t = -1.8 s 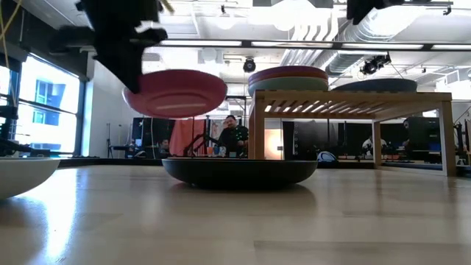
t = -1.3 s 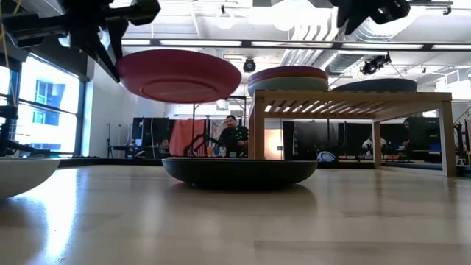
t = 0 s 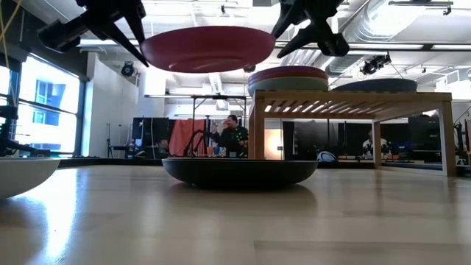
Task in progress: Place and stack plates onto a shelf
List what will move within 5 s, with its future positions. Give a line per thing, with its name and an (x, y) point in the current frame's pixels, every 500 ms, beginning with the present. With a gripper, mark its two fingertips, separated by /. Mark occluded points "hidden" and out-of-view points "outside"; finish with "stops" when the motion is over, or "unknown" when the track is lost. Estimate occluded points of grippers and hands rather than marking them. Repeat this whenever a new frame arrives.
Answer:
pink plate: (208, 49) (222, 40) (225, 43) (241, 41) (256, 40) (286, 39) (317, 44) (341, 54) (366, 56) (381, 63) (374, 74)
robot's left gripper: (153, 63)/(152, 64) (169, 57)/(168, 58) (171, 56)/(170, 56) (175, 52)/(169, 57) (171, 56)/(163, 63) (167, 66)/(163, 70) (170, 75)/(168, 79) (168, 82)/(168, 86) (165, 86)/(165, 90) (165, 93)/(165, 96) (165, 93)/(165, 96)
robot's right gripper: (270, 45)/(278, 56) (270, 45)/(278, 55) (275, 52)/(276, 52) (280, 55)/(280, 55) (297, 61)/(297, 61) (323, 47)/(323, 47) (348, 46)/(348, 46) (371, 52)/(371, 52) (401, 51)/(401, 51) (417, 57)/(417, 57) (406, 70)/(406, 70)

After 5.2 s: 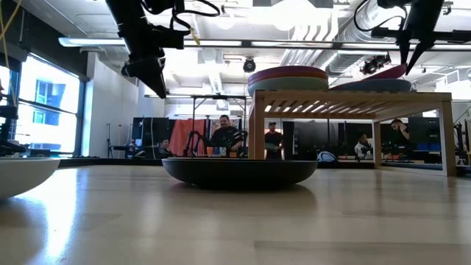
white plate: (10, 177) (10, 177) (10, 177) (10, 177) (10, 177) (10, 177) (10, 177) (10, 177) (10, 177) (16, 178) (10, 163)
robot's left gripper: (165, 93)/(165, 96) (166, 93)/(165, 96) (168, 92)/(168, 95) (175, 95)/(175, 95) (172, 102)/(177, 99) (167, 120)/(173, 116) (105, 116)/(99, 109) (76, 114)/(57, 110) (52, 155)/(30, 154) (40, 177)/(17, 177) (20, 174)/(19, 174)
robot's right gripper: (402, 75)/(402, 75) (401, 75)/(406, 75) (397, 63)/(408, 66) (369, 49)/(377, 54) (357, 33)/(363, 41) (341, 23)/(347, 33) (339, 21)/(346, 32) (320, 5)/(327, 19) outside/(322, 12) stops

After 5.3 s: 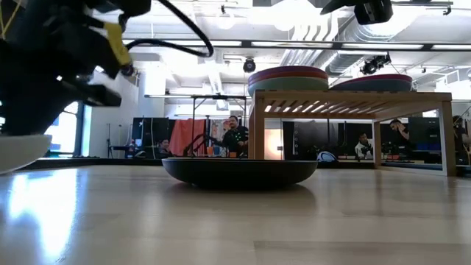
white plate: (6, 154) (94, 98) (161, 60) (197, 49) (205, 45) (213, 40) (237, 40) (274, 38) (320, 36) (348, 38) (365, 44)
robot's left gripper: (25, 151)/(25, 151) (110, 88)/(110, 88) (148, 72)/(148, 72) (168, 68)/(168, 68) (175, 65)/(176, 65) (182, 65)/(184, 61) (183, 54)/(186, 45) (185, 43)/(186, 33) (192, 56)/(195, 48) (212, 56)/(214, 50) (211, 62)/(213, 57)
robot's right gripper: outside/(322, 13) (303, 19)/(312, 34) (265, 37)/(274, 53) (256, 42)/(266, 57) (265, 54)/(266, 55) (270, 57)/(270, 57) (289, 72)/(289, 72) (312, 47)/(312, 47) (348, 39)/(348, 39) (380, 37)/(380, 37) (399, 40)/(399, 40)

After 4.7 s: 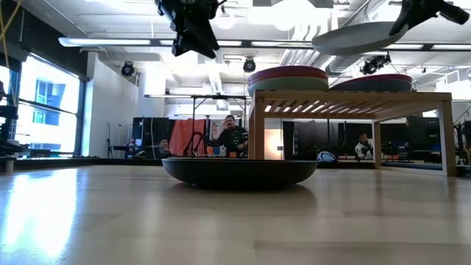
white plate: (359, 38) (369, 48) (372, 68) (367, 74) (368, 74) (369, 80) stops
robot's left gripper: (214, 57)/(216, 51) (202, 69)/(204, 64) (194, 73)/(195, 69) (194, 73)/(195, 69) (194, 73)/(194, 69) (194, 73)/(195, 69) (176, 80)/(176, 76) (165, 85)/(165, 83) stops
robot's right gripper: (389, 37)/(389, 37) (401, 43)/(401, 43) (406, 59)/(406, 59) (397, 70)/(397, 70) (392, 69)/(401, 70) (395, 56)/(407, 58) (345, 37)/(353, 44) (313, 56)/(324, 63) (298, 97)/(312, 103) (298, 144)/(314, 148) (296, 170)/(312, 173)

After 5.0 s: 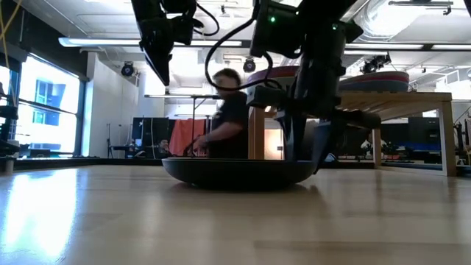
black plate: (240, 173) (240, 163) (240, 152) (265, 68) (309, 34) (348, 35) (367, 45) (366, 69) (366, 73) (367, 76) (369, 77)
robot's left gripper: (166, 85)/(166, 83) (169, 85)/(169, 83) (172, 84)/(172, 82) (173, 84)/(173, 82) (175, 83)/(175, 81) (177, 83)/(177, 81) stops
robot's right gripper: (296, 170)/(312, 173) (303, 177)/(304, 177) (302, 139)/(302, 139) (319, 73)/(319, 73) (350, 43)/(350, 43) (386, 37)/(386, 37) (400, 44)/(400, 44) (398, 62)/(398, 62) (399, 67)/(399, 67) (397, 66)/(404, 67) (388, 51)/(397, 54)

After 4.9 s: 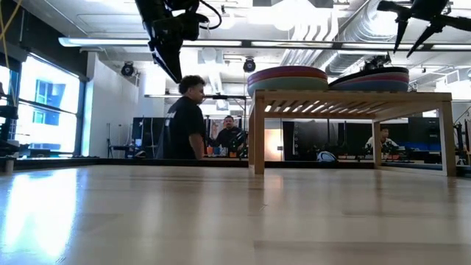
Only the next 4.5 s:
robot's left gripper: (178, 83)/(179, 81) (178, 83)/(179, 80) (179, 83)/(180, 80) (182, 82)/(183, 79) (184, 81)/(186, 78) (188, 76)/(191, 73) (186, 24)/(186, 16) (122, 2)/outside (93, 26)/(82, 16) (86, 54)/(76, 45)
robot's right gripper: (394, 55)/(404, 58) (363, 69)/(372, 72) (376, 88)/(385, 89) (373, 84)/(383, 85) (342, 43)/(349, 47) outside/(311, 1) outside outside outside outside

